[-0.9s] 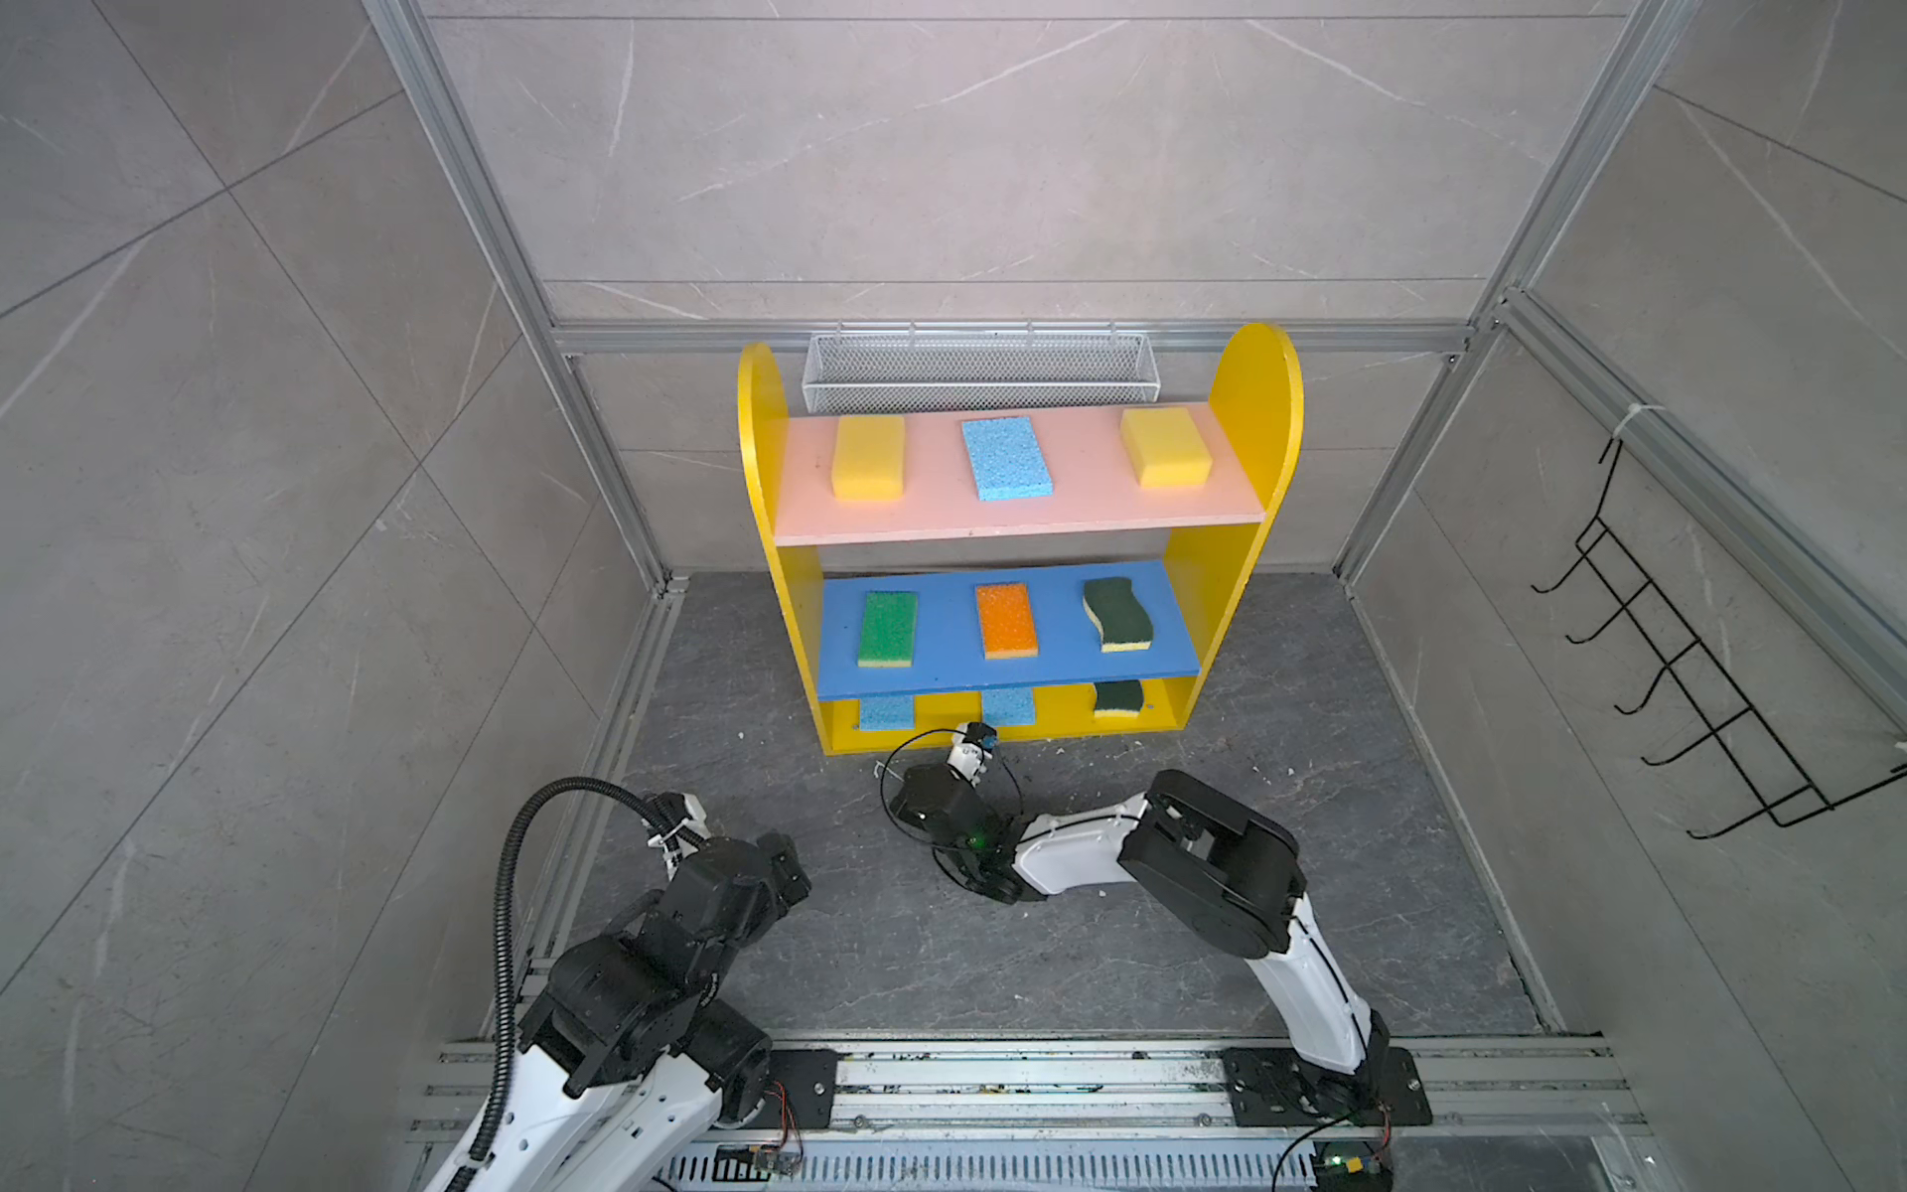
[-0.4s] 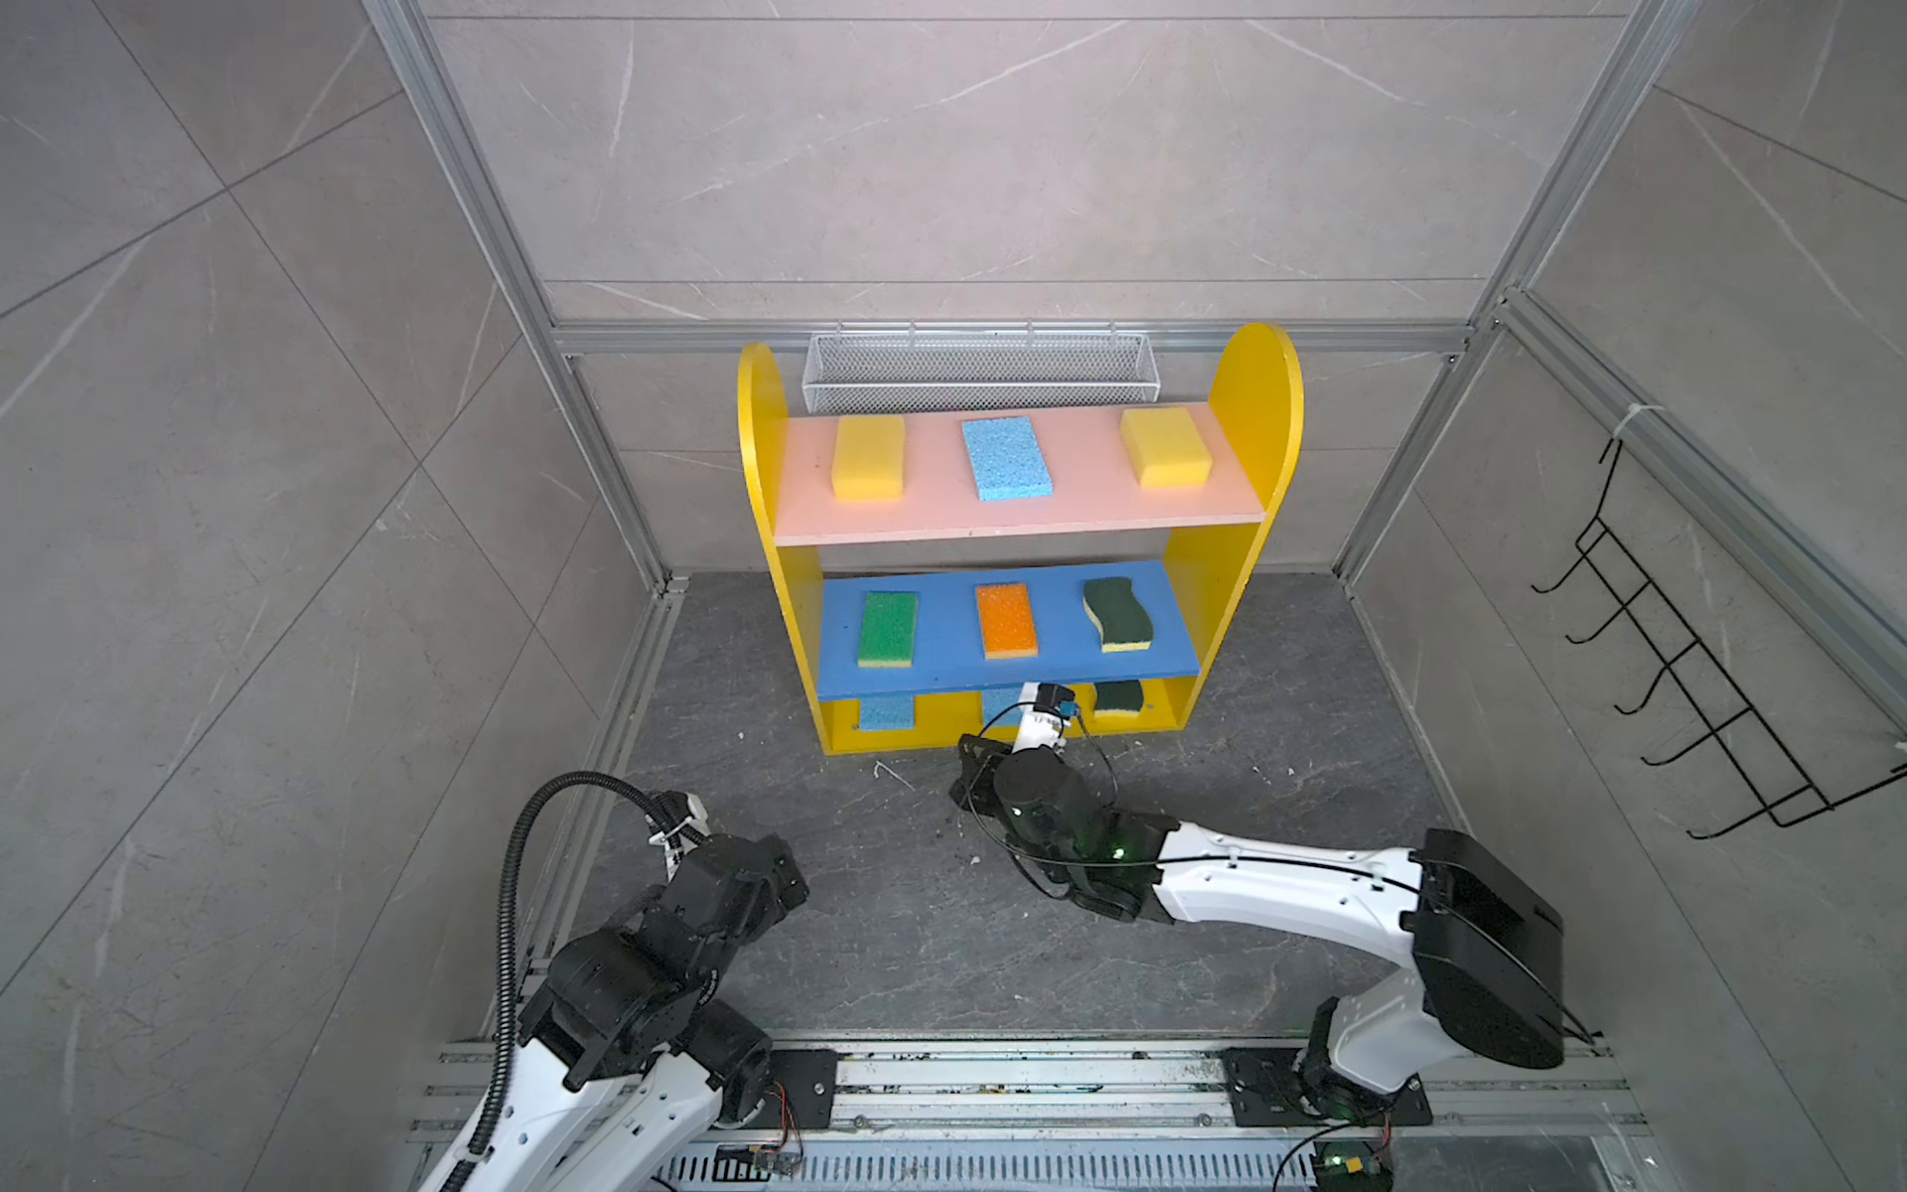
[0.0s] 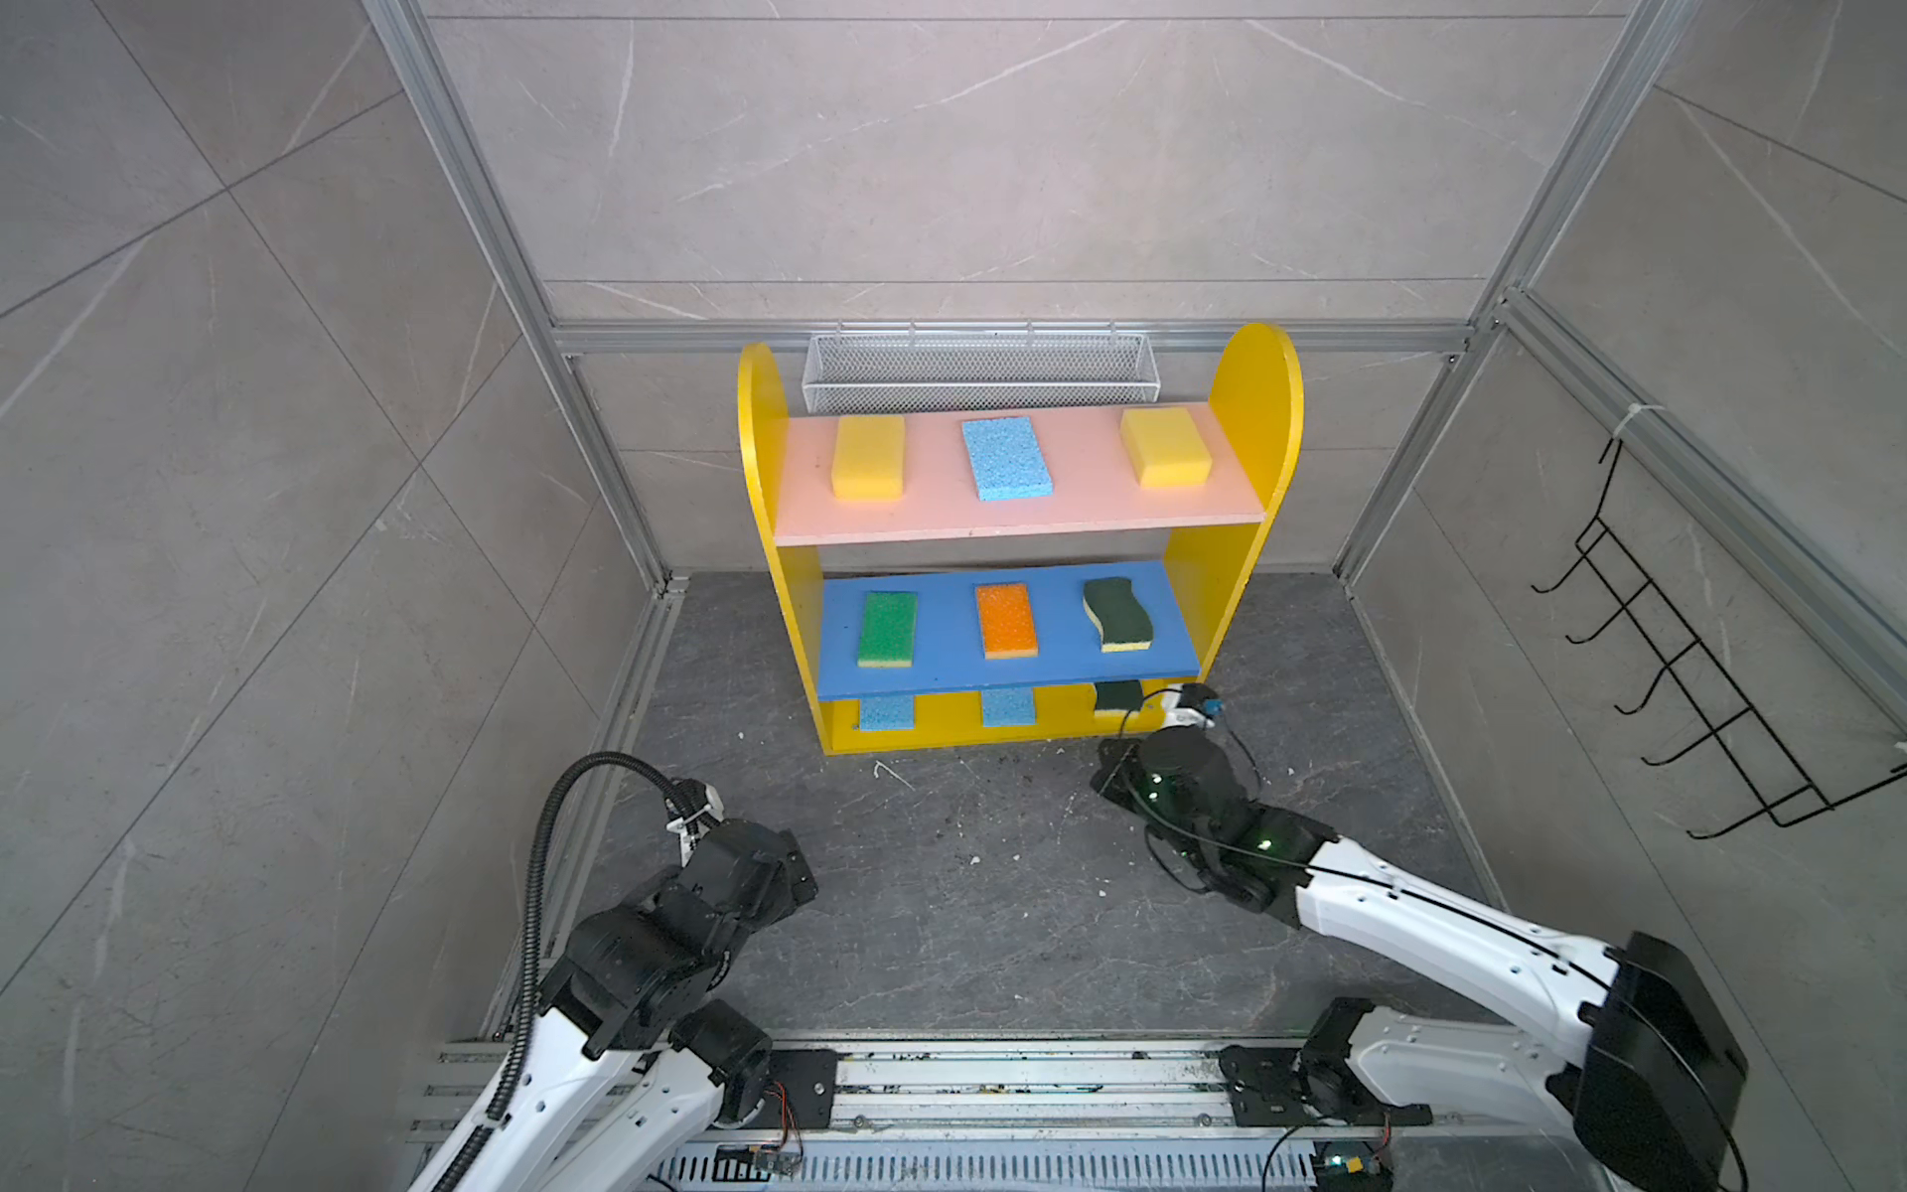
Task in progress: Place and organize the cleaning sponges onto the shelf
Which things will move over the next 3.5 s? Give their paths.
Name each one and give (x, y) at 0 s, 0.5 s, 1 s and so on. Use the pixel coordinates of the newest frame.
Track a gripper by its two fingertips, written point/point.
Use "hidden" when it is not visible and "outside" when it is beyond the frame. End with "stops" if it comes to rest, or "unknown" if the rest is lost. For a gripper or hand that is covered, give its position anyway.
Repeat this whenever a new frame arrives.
robot's left gripper: (719, 885)/(797, 850) (710, 783)/(799, 757) (646, 803)/(727, 770) (663, 786)/(737, 759) (697, 753)/(771, 738) stops
robot's right gripper: (1102, 745)/(1103, 746) (1229, 689)/(1292, 727) (1275, 707)/(1344, 745) (1257, 714)/(1327, 737) (1207, 732)/(1275, 735) (1190, 733)/(1257, 727) stops

